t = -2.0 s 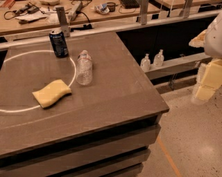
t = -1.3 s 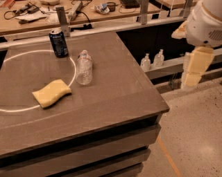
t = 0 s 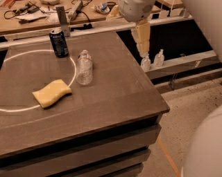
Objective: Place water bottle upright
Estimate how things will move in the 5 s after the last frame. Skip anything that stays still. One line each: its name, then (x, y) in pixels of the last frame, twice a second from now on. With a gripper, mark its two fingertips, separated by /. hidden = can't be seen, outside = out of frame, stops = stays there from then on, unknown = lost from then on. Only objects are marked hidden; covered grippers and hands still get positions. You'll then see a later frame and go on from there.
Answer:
clear plastic water bottle: (84, 68) (84, 68) (84, 68) (84, 68) (84, 68) (84, 68) (84, 68) (81, 68) (77, 67) (79, 61) (83, 54)
robot gripper with yellow fingers: (107, 19)/(144, 56) (99, 22)/(138, 56) (92, 25)/(131, 55) (80, 34)/(122, 57) (66, 42)/(109, 58) (63, 48)/(106, 60) (61, 54)/(101, 64) (65, 61)/(93, 67) (70, 63)/(88, 66) (71, 58)/(90, 60) (73, 49)/(93, 50)

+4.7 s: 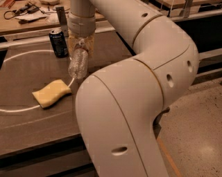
clear plastic water bottle: (79, 59) (84, 52) (89, 44) (92, 39) (93, 41) (92, 39) (90, 37) (87, 37) (85, 39) (83, 40) (80, 44)
robot gripper with yellow fingers: (71, 56)/(91, 57) (74, 46)/(95, 47) (77, 36)/(99, 36) (79, 29)/(101, 30) (79, 32)/(101, 31) (80, 34)/(98, 30) (78, 34)/(95, 27) (76, 35)/(91, 27) (73, 37)/(88, 28) (71, 39)/(85, 29) (69, 44)/(83, 32)

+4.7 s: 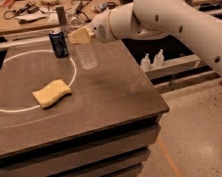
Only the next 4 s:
clear plastic water bottle: (82, 41) (80, 46) (80, 50) (82, 53) (83, 56) stops
robot gripper with yellow fingers: (70, 39)/(84, 29) (69, 46)/(83, 34) (70, 51)/(83, 38) (72, 54)/(85, 42) (74, 57)/(87, 46) (73, 60)/(87, 46) (73, 63)/(88, 47) (74, 72)/(95, 45) (80, 77)/(103, 47)

